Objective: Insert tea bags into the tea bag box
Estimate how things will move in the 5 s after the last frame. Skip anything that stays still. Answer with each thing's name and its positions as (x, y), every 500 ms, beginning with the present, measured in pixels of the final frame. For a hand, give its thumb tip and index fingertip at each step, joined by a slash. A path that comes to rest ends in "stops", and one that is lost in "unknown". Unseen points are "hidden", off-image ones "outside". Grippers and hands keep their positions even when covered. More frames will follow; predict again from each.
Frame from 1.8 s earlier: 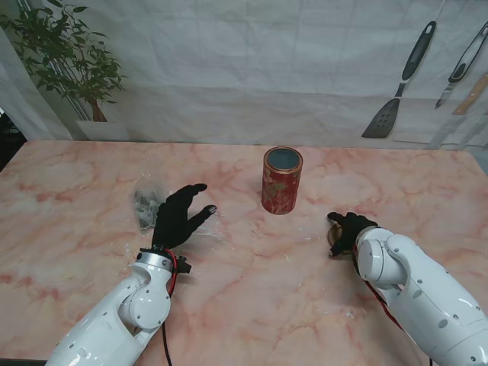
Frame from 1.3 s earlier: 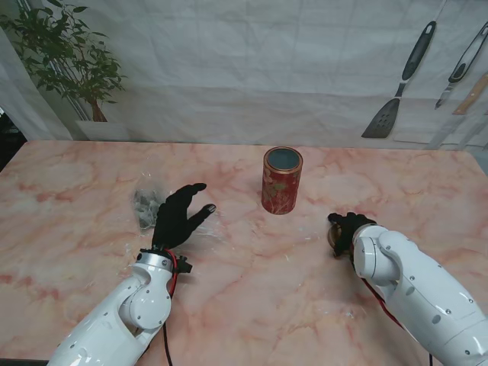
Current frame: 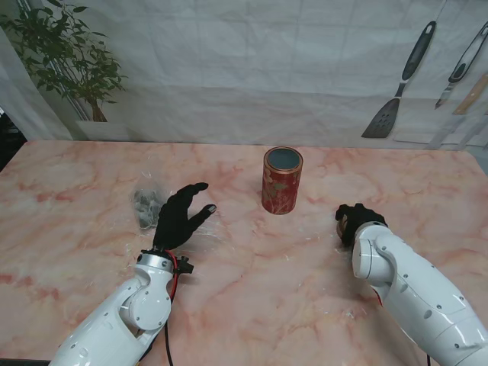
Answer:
gold round lid: (354, 231) (355, 229) (357, 229) (359, 228) (362, 228) stops
right hand: (345, 246)/(337, 217) (347, 245)/(339, 216) (349, 244)/(341, 216) (350, 244)/(345, 215) (351, 242)/(349, 214) (349, 242)/(353, 214) (351, 245)/(357, 214) (352, 247)/(360, 213) (350, 244)/(362, 212) (348, 240)/(365, 211) (346, 237)/(367, 211)

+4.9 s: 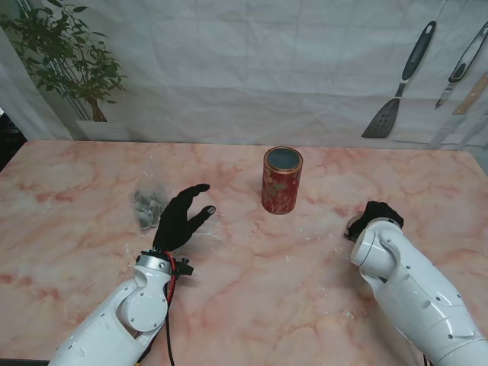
gold round lid: (364, 229) (362, 233) (360, 237) (363, 236) (363, 227) (364, 223) (364, 217) (367, 210) (369, 200) (364, 186) (356, 169)
right hand: (346, 236)/(367, 210) (343, 243)/(365, 216) (340, 251)/(364, 221) (353, 250)/(361, 218) (355, 243)/(360, 210) (355, 239)/(363, 207) (357, 233)/(365, 200) (358, 226)/(369, 193) (358, 217)/(372, 183) (353, 202)/(369, 169) (344, 185)/(362, 151)

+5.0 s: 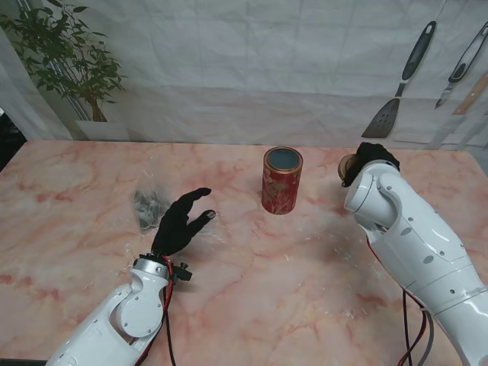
gold round lid: (356, 169) (342, 157) (327, 150) (315, 145) (305, 144) (295, 143) (291, 143) (289, 143) (288, 146) stops
right hand: (344, 185)/(362, 151) (330, 174)/(348, 140) (315, 167)/(333, 132) (303, 162)/(319, 127) (295, 161)/(309, 126) (287, 160)/(298, 125) (282, 160)/(294, 125) (279, 159)/(291, 124) (280, 163)/(290, 128) stops

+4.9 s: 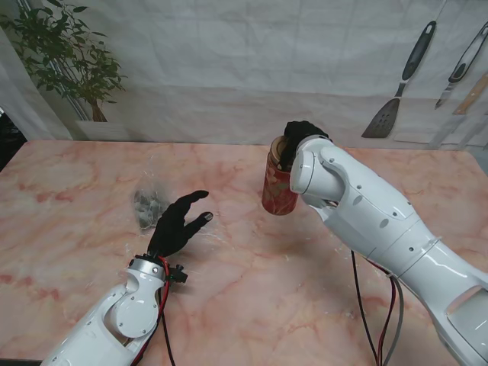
gold round lid: (289, 150) (288, 147) (290, 144) (292, 151) (292, 154) (291, 154) (288, 156) (289, 161) (291, 161) (294, 161) (296, 160)
red cylindrical tea tin: (283, 181) (284, 182) (284, 182) (284, 182) (284, 182) (284, 182) (284, 181) (287, 182) (289, 183) stops
right hand: (281, 167)/(289, 131) (280, 164)/(288, 128) (283, 161)/(290, 125) (286, 168)/(292, 131) (286, 170)/(291, 134) (284, 170)/(290, 134) (279, 169)/(289, 136) (286, 169)/(292, 137) (287, 169)/(293, 138) (291, 169)/(297, 138) (293, 167)/(299, 137)

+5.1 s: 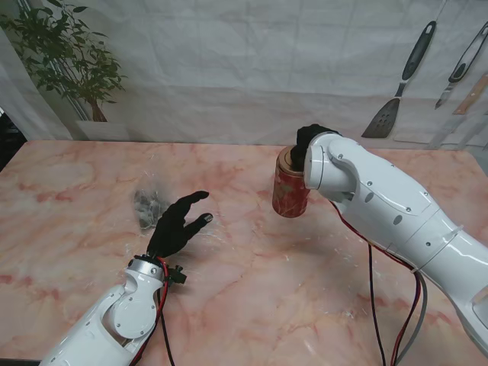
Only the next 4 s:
left hand: (211, 217)/(207, 194) (211, 217)/(207, 194) (211, 217)/(208, 194) (211, 217)/(208, 194) (212, 216)/(209, 194) (215, 211)/(212, 188) (219, 204)/(216, 180) (218, 205)/(217, 180) (215, 216)/(215, 191)
right hand: (293, 167)/(300, 137) (291, 160)/(301, 136) (294, 159)/(305, 135) (293, 151)/(308, 133) (303, 142)/(322, 129) (324, 157)/(342, 145) (335, 191)/(347, 174) (328, 222)/(335, 199) (324, 237)/(330, 213)

